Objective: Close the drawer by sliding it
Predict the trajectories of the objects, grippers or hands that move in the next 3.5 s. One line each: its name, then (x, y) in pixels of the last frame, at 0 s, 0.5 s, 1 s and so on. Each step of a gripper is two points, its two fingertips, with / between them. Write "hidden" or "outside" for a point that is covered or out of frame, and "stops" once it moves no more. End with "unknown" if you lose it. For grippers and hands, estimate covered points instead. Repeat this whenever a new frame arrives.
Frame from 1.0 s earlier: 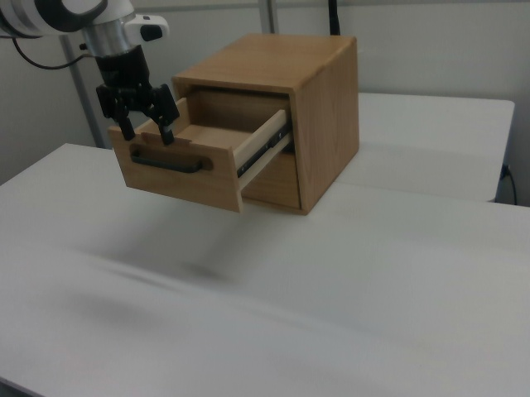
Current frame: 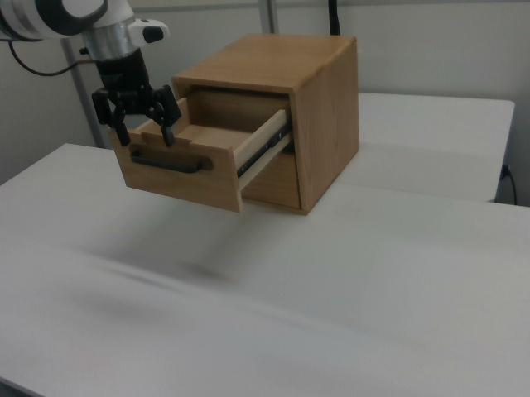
wooden drawer with black handle: (203, 152) (207, 148) (210, 145) (223, 132) (237, 117) stops
gripper: (170, 144)/(130, 144) (168, 173)/(137, 174) (175, 173)/(174, 173) (210, 153)/(210, 153) (233, 128)/(233, 128) (235, 132)/(229, 128) (162, 141)/(144, 133) (123, 150)/(102, 140)

